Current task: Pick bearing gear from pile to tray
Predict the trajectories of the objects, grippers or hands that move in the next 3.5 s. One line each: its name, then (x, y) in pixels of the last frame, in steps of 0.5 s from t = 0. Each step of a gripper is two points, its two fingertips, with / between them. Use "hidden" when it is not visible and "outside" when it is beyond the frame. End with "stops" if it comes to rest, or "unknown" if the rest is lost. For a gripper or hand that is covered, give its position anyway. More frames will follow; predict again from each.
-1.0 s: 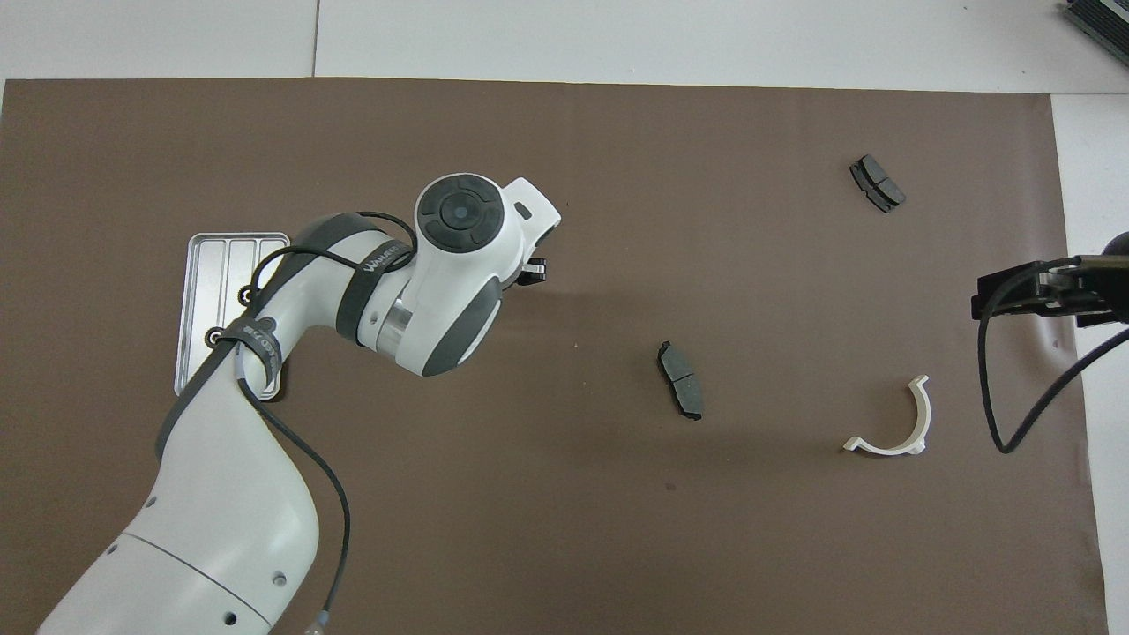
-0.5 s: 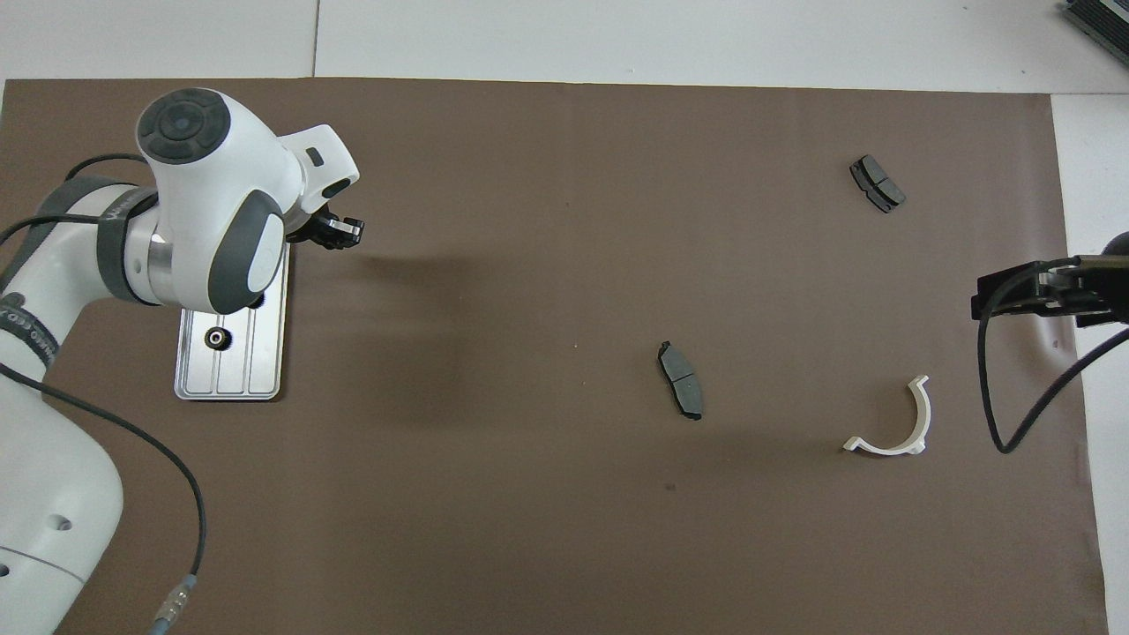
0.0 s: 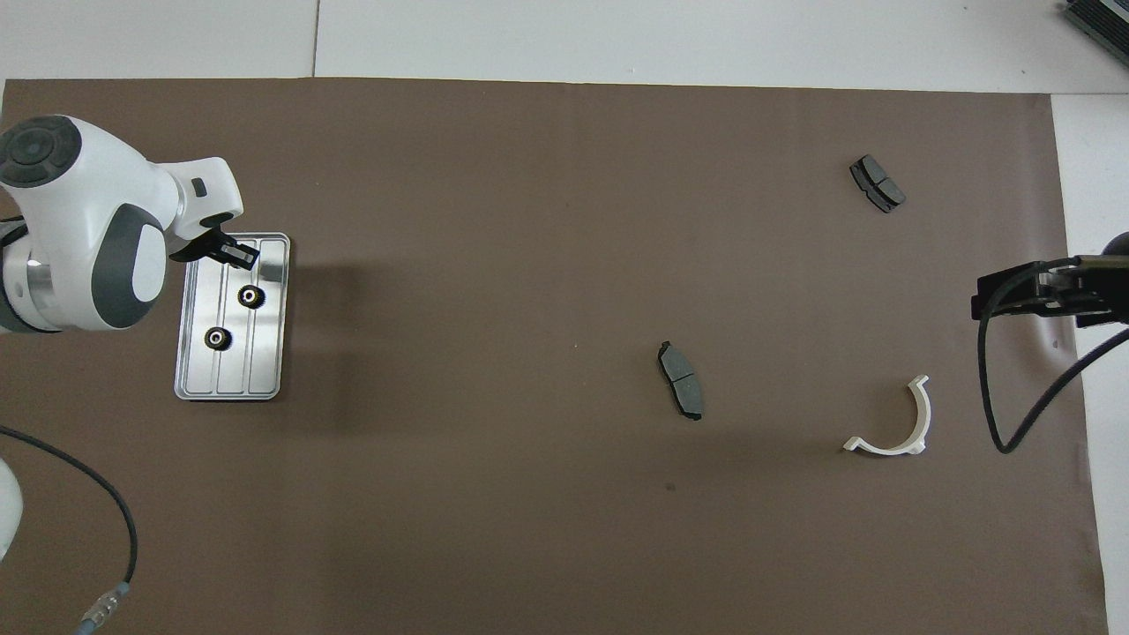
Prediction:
small black bearing gear: (251, 259) (233, 275) (222, 280) stops
robot's left gripper: (243, 259)/(228, 253) (220, 272)/(205, 266) (225, 274)/(195, 261) (184, 253)/(149, 239) (161, 258)/(89, 233) (199, 284)/(107, 258) (174, 280)/(74, 258) (163, 279)/(63, 259)

